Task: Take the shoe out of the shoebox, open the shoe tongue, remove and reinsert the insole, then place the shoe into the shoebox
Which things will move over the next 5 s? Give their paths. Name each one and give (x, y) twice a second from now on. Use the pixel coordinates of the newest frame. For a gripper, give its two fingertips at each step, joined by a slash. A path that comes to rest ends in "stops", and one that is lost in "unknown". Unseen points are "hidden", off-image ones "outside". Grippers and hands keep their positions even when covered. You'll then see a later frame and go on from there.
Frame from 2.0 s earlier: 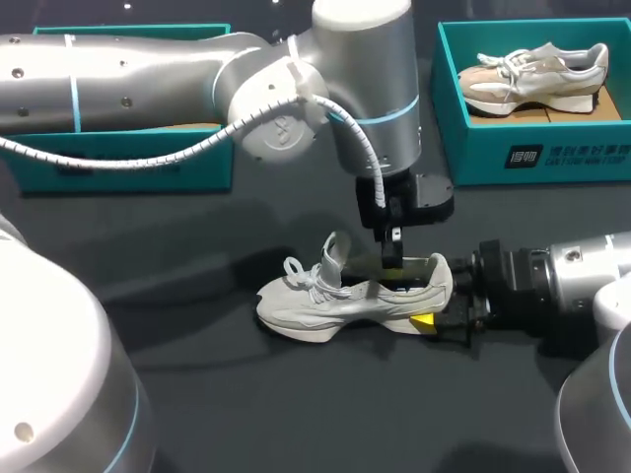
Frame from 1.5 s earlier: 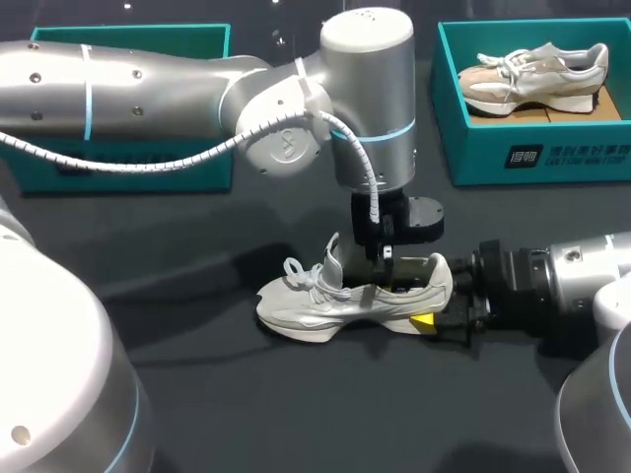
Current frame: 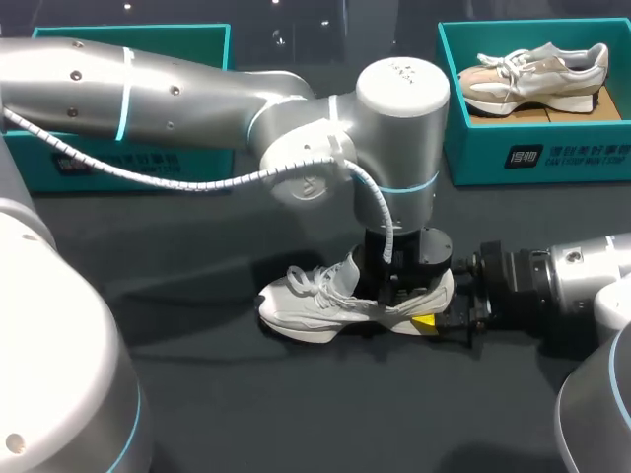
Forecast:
black and blue insole: (360, 302) (360, 301) (358, 296) (357, 292) (355, 285) (361, 276) (372, 268) (377, 267) stops
robot's left gripper: (383, 301)/(382, 317) (380, 298)/(380, 301) (374, 296)/(374, 298) (367, 289)/(367, 291) (363, 284)/(363, 285) (370, 265)/(370, 266) (396, 254)/(396, 256) (404, 240)/(408, 259) (407, 247)/(413, 269) (409, 248)/(417, 278) (417, 253)/(422, 266)

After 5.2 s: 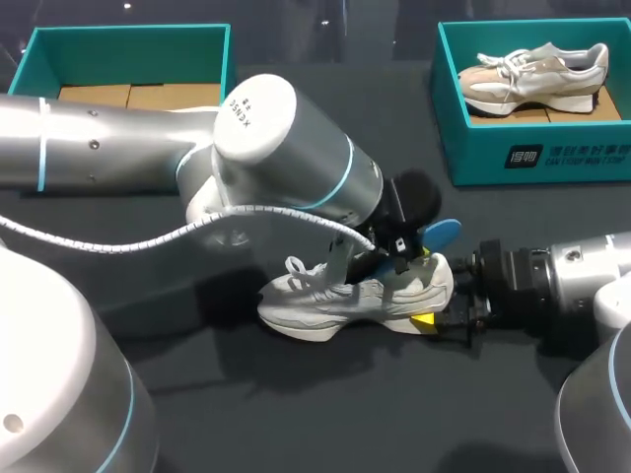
black and blue insole: (381, 264) (413, 239) (445, 213) (454, 197) (426, 194) (401, 193) (379, 196) (356, 198) (348, 202) stops
robot's left gripper: (422, 252)/(423, 255) (446, 230)/(447, 233) (462, 215)/(463, 218) (494, 179)/(495, 182) (484, 166)/(485, 169) (432, 159)/(432, 162) (395, 160)/(396, 163) (372, 169)/(372, 171) (370, 166)/(371, 168) (367, 171)/(368, 174) (367, 171)/(367, 174)
robot's right gripper: (412, 322)/(413, 284) (412, 322)/(413, 284) (412, 322)/(413, 284) (412, 322)/(413, 284) (412, 322)/(413, 284) (412, 322)/(413, 284) (412, 322)/(413, 284) (412, 322)/(413, 284) (412, 322)/(413, 284) (413, 321)/(414, 279) (431, 322)/(430, 278)

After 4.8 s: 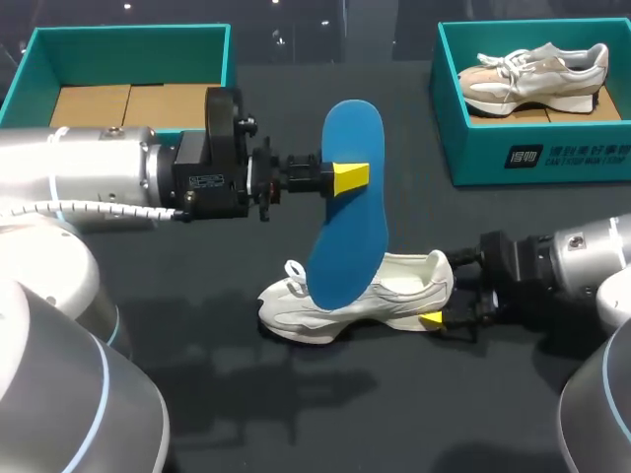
white sneaker: (357, 296) (357, 296) (357, 296) (357, 296) (357, 296) (357, 296) (357, 296) (357, 296) (356, 296) (355, 288) (353, 274)
robot's right gripper: (422, 321)/(423, 277) (445, 313)/(444, 270) (474, 308)/(472, 266) (458, 301)/(457, 255) (444, 297)/(442, 251) (423, 286)/(421, 238) (402, 276)/(398, 230) (387, 279)/(384, 246) (381, 283)/(379, 270) (381, 275)/(381, 273) (378, 260)/(379, 258)

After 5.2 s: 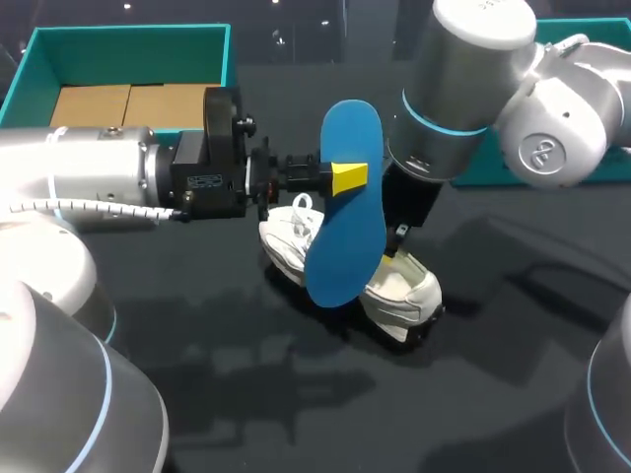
white sneaker: (352, 268) (357, 269) (360, 273) (358, 274) (355, 281) (354, 288) stops
black and blue insole: (347, 205) (347, 205) (347, 205) (347, 205) (347, 205) (347, 205) (347, 205) (343, 189) (337, 168) (334, 167) (331, 166)
robot's left gripper: (366, 171)/(366, 173) (366, 171)/(366, 173) (366, 171)/(366, 173) (366, 171)/(366, 173) (366, 171)/(366, 173) (366, 171)/(366, 173) (366, 171)/(366, 173) (368, 170)/(368, 172) (351, 151)/(351, 155) (347, 145)/(347, 150) (349, 175)/(348, 178)
robot's right gripper: (382, 263)/(383, 261) (387, 268)/(388, 267) (381, 274)/(384, 274) (379, 284)/(381, 284) (374, 290)/(377, 290) (372, 303)/(375, 303) (353, 283)/(390, 288) (365, 279)/(410, 290) (386, 228)/(423, 251) (403, 207)/(430, 236) (404, 168)/(419, 207)

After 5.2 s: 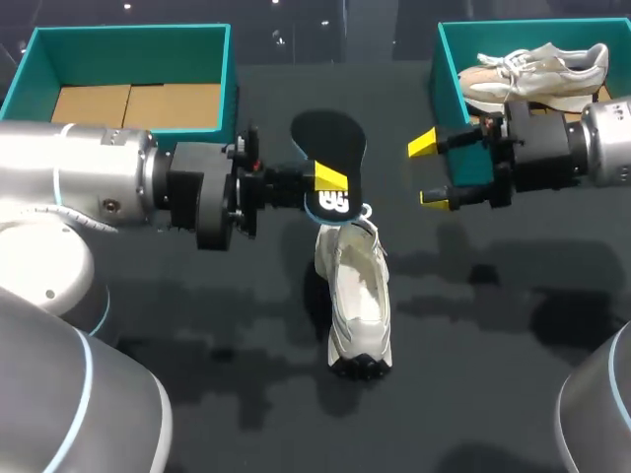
black and blue insole: (330, 166) (330, 173) (341, 176) (358, 173) (366, 170) (370, 175) (372, 180) (370, 177) (367, 182) (365, 187) (365, 187)
robot's left gripper: (346, 190)/(345, 193) (344, 202)/(344, 204) (354, 208)/(354, 210) (373, 205)/(373, 207) (383, 202)/(382, 204) (386, 204)/(385, 205) (388, 212)/(388, 213) (369, 195)/(365, 214) (301, 159)/(293, 197) (281, 136)/(269, 175) (286, 113)/(255, 142)
robot's right gripper: (408, 155)/(419, 197) (410, 150)/(419, 192) (389, 142)/(397, 183) (370, 145)/(375, 184) (367, 155)/(368, 175) (368, 165)/(368, 176) (365, 169)/(365, 173) (365, 174)/(364, 177) (358, 185)/(358, 187) stops

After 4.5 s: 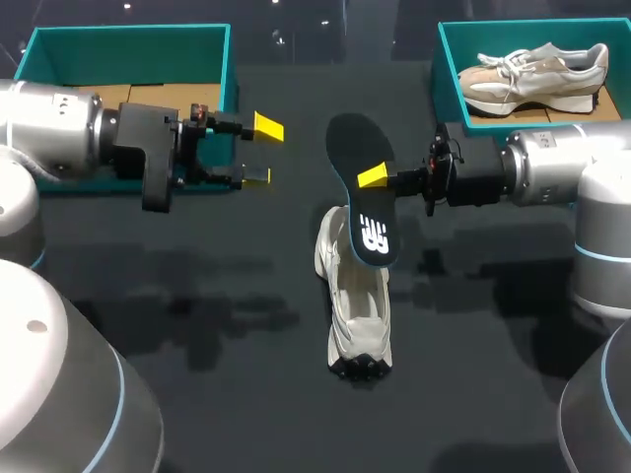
robot's left gripper: (281, 136)/(269, 175) (286, 113)/(255, 142) (320, 59)/(276, 97) (358, 49)/(299, 76) (375, 69)/(309, 76) (391, 90)/(326, 85) (393, 87)/(327, 86) (359, 107)/(296, 117) (351, 123)/(294, 143) (334, 125)/(289, 157) (328, 130)/(297, 169)

